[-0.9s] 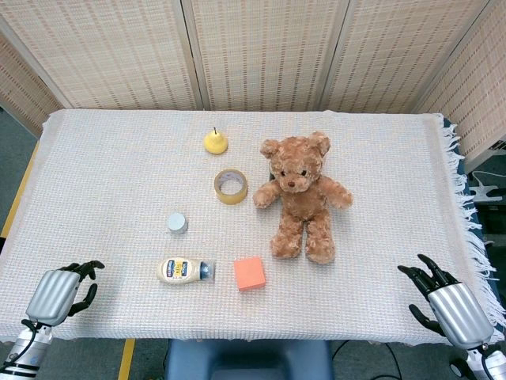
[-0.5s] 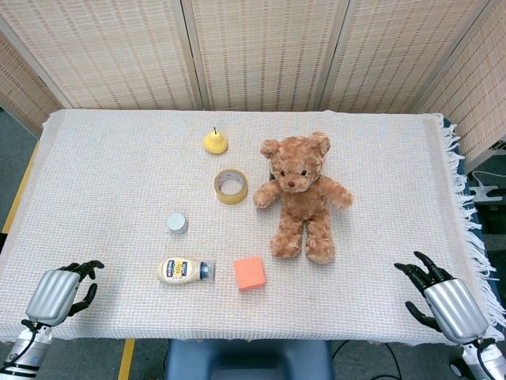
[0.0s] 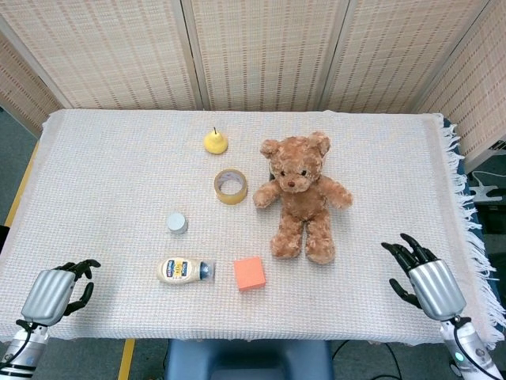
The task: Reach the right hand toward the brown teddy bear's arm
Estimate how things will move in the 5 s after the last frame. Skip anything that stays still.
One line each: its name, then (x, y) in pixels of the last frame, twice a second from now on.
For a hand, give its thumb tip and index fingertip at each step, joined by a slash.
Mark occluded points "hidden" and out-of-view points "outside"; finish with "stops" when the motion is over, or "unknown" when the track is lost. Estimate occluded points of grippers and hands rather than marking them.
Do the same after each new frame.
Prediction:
right robot hand: (391, 280)/(382, 244) (370, 245)/(363, 216) (353, 218)/(347, 195) (347, 210)/(342, 187) (345, 208)/(340, 189) (345, 203)/(340, 184) (347, 203)/(342, 184) (349, 202)/(345, 182) (349, 206)/(344, 186) (349, 204)/(345, 184) (348, 207)/(343, 188)

